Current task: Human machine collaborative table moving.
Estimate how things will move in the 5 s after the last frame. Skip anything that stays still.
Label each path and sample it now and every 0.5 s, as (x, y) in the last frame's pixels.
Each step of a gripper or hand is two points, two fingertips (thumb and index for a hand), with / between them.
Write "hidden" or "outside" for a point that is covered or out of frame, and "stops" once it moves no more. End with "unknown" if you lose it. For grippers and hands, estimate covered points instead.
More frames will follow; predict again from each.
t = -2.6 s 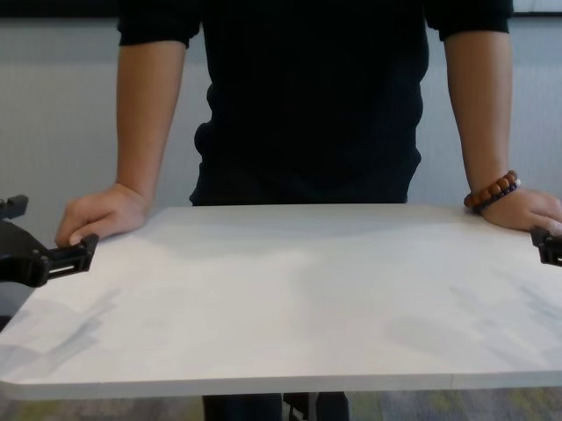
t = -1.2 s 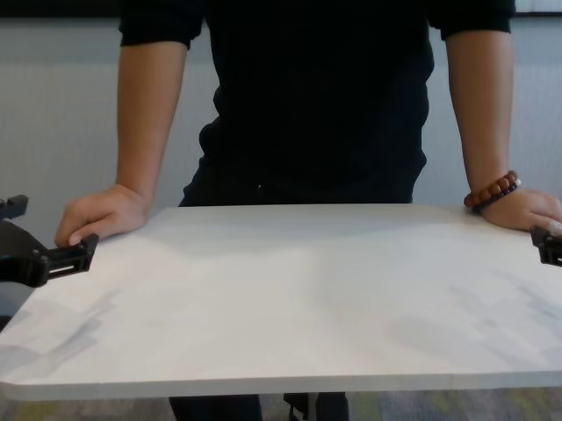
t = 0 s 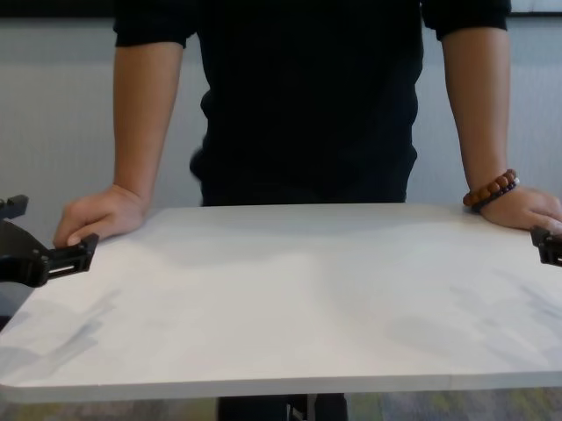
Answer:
left gripper: (95, 238)/(25, 200) (95, 238)/(25, 200) (95, 238)/(25, 200) (92, 236)/(28, 201) (83, 230)/(38, 205) (73, 226)/(45, 210) (64, 223)/(50, 214) (62, 222)/(51, 215) (71, 225)/(47, 211) (83, 229)/(40, 205) (87, 232)/(34, 203)
right gripper: (534, 230)/(560, 193) (534, 230)/(560, 193) (534, 230)/(560, 193) (542, 224)/(560, 196) (554, 218)/(560, 201) outside outside outside (552, 218)/(560, 201) (542, 223)/(560, 196) (539, 225)/(560, 195)
hand on the left: (69, 241)/(58, 247) (71, 241)/(59, 246) (72, 240)/(61, 246) (73, 239)/(61, 245) (77, 238)/(61, 241) (87, 229)/(72, 232) (99, 219)/(86, 222) (107, 212)/(94, 216) stops
hand on the right: (558, 229)/(560, 230) (559, 230)/(560, 231) (559, 231)/(560, 231) (558, 231)/(560, 230) (556, 231)/(560, 228) (501, 219)/(513, 220) (431, 204)/(453, 211) (404, 189)/(430, 199) (438, 172)/(465, 183) (380, 186)/(421, 201) (379, 184)/(422, 201)

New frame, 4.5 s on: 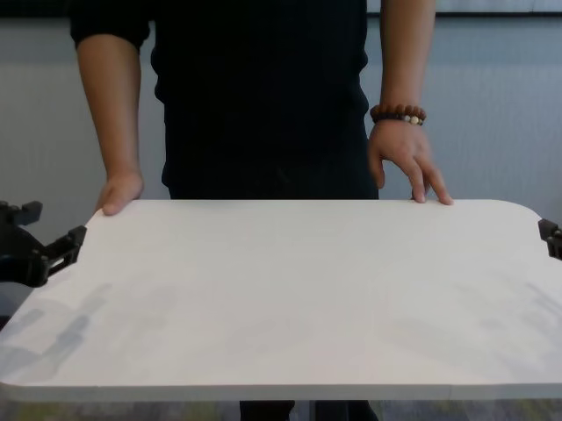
left gripper: (83, 229)/(40, 205) (87, 232)/(34, 203) (91, 235)/(29, 201) (91, 240)/(27, 210) (73, 253)/(39, 260) (61, 261)/(47, 289) outside outside outside (39, 410)/(75, 419) (31, 365)/(70, 418)
right gripper: (542, 223)/(560, 196) (539, 225)/(560, 195) (536, 227)/(560, 194) (535, 231)/(560, 198) (540, 241)/(560, 222) (534, 280)/(560, 265) (521, 330)/(560, 307) outside outside outside outside
hand on the right: (380, 186)/(421, 201) (379, 184)/(422, 201) (378, 183)/(423, 201) (378, 181)/(424, 201) (382, 178)/(422, 201) (385, 176)/(421, 202) (382, 176)/(421, 202) (378, 176)/(422, 201) stops

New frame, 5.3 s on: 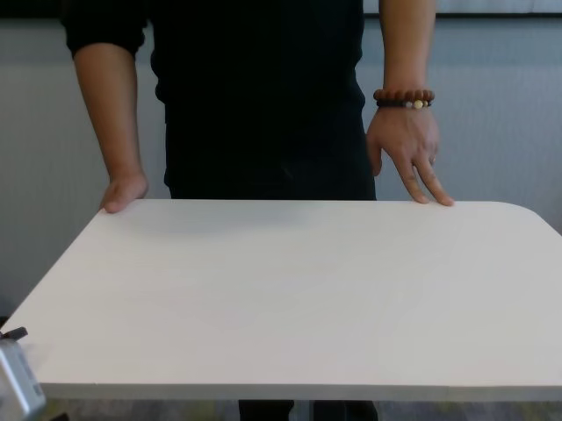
left gripper: (25, 331)/(66, 417) (32, 328)/(72, 413) (45, 312)/(83, 396) (60, 316)/(96, 398) (64, 314)/(100, 396) stops
hand on the left: (110, 210)/(100, 214) (112, 210)/(98, 215) (114, 210)/(98, 216) (118, 211)/(84, 230) (123, 211)/(84, 234) (128, 210)/(89, 235) (187, 199)/(90, 234) (192, 197)/(90, 233) stops
hand on the right: (376, 173)/(425, 202) (374, 176)/(426, 202) (380, 174)/(426, 202) (390, 167)/(424, 197) (396, 168)/(422, 191) (400, 170)/(421, 186) (391, 174)/(418, 186) (394, 177)/(422, 184) (403, 177)/(430, 191) (447, 174)/(467, 206) (478, 195)/(494, 202)

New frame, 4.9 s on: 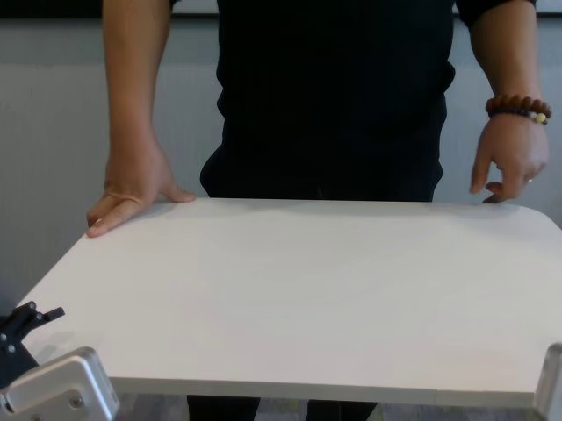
hand on the right: (474, 191)/(488, 201) (492, 211)/(515, 208) (481, 213)/(511, 210) (479, 214)/(510, 210) (479, 214)/(509, 210) (481, 215)/(509, 210) (489, 220)/(511, 212) (499, 223)/(515, 214) (500, 223)/(516, 214) stops

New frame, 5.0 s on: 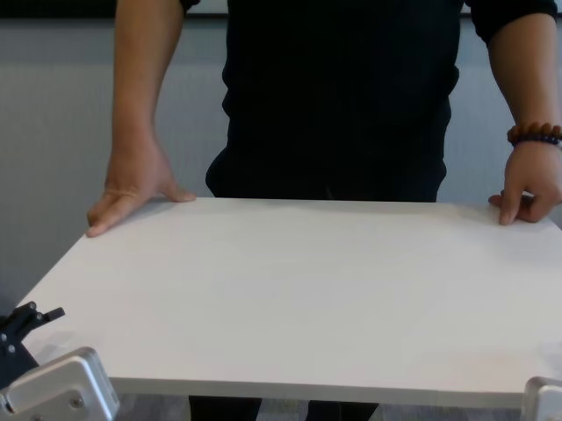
left gripper: (63, 310)/(100, 393) (63, 310)/(100, 393) (63, 310)/(100, 393) (63, 310)/(100, 393) (63, 310)/(100, 393) (65, 314)/(98, 389) (69, 322)/(94, 378) (73, 330)/(90, 368) (76, 335)/(87, 361) stops
right gripper: (560, 339)/(542, 412) (560, 339)/(543, 414) (560, 337)/(543, 413) (560, 336)/(543, 412) (560, 336)/(543, 412) (560, 338)/(544, 409) (560, 343)/(547, 400) (559, 348)/(550, 391) (559, 351)/(551, 386) stops
hand on the left: (193, 197)/(89, 234) (169, 209)/(91, 225) (169, 209)/(94, 221) (169, 210)/(95, 220) (169, 210)/(95, 220) (168, 209)/(95, 220) (168, 209)/(94, 220) (168, 209)/(94, 220) (157, 209)/(98, 218) (131, 209)/(107, 213) (116, 209)/(112, 210)
hand on the right: (504, 223)/(518, 214) (542, 213)/(553, 219) (517, 221)/(559, 226) (506, 224)/(560, 228) (506, 225)/(560, 228) (506, 224)/(560, 228) (506, 224)/(560, 228) (507, 224)/(560, 228) (514, 224)/(560, 228) (533, 226)/(560, 227) (544, 227)/(560, 227)

